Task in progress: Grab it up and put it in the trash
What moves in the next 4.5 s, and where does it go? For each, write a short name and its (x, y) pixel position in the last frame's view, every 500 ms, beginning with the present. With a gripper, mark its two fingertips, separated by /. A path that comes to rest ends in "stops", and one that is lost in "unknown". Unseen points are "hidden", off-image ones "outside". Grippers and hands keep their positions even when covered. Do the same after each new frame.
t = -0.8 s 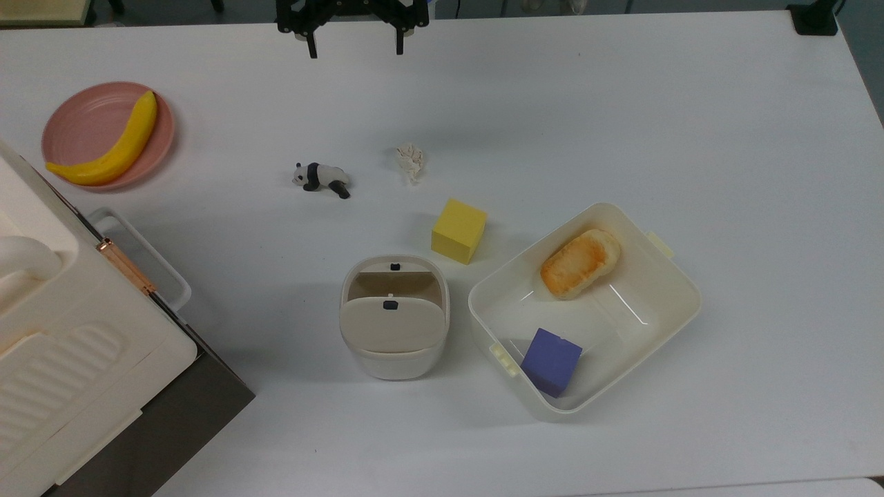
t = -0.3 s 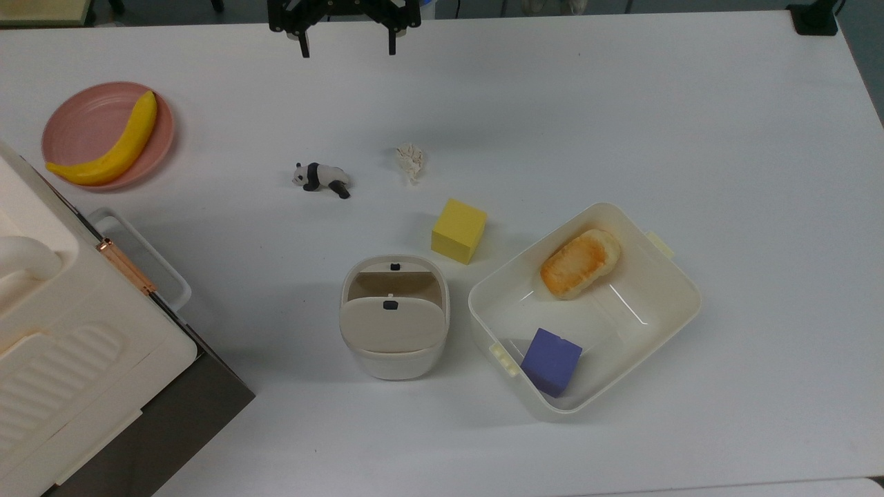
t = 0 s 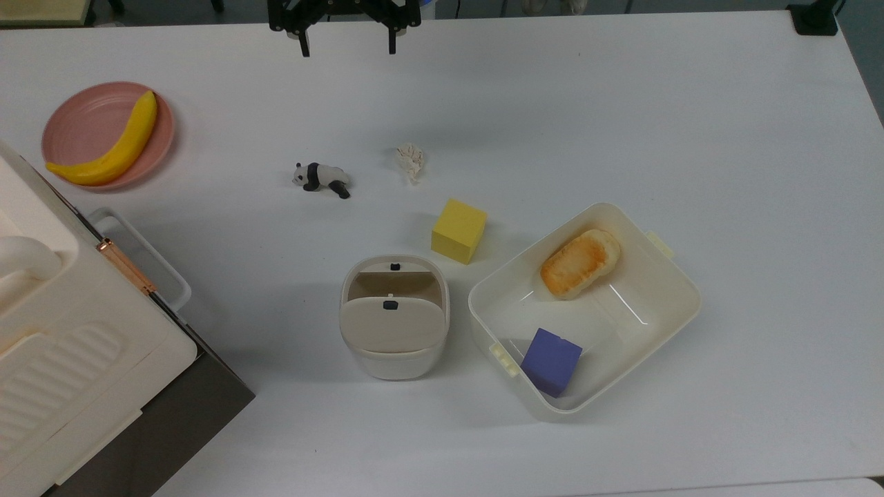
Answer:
crumpled white paper: (410, 163) (410, 163) (410, 163) (410, 163) (411, 163) (412, 163) (414, 171) (411, 221) (407, 282) (410, 300)
black robot gripper: (305, 55)/(392, 52) (331, 42)/(411, 38) (373, 93)/(443, 82) (379, 134)/(442, 125) (388, 165)/(436, 158) (404, 166)/(420, 163) (406, 171)/(420, 168) (401, 224)/(417, 221) (376, 274)/(419, 267) (354, 244)/(424, 235)

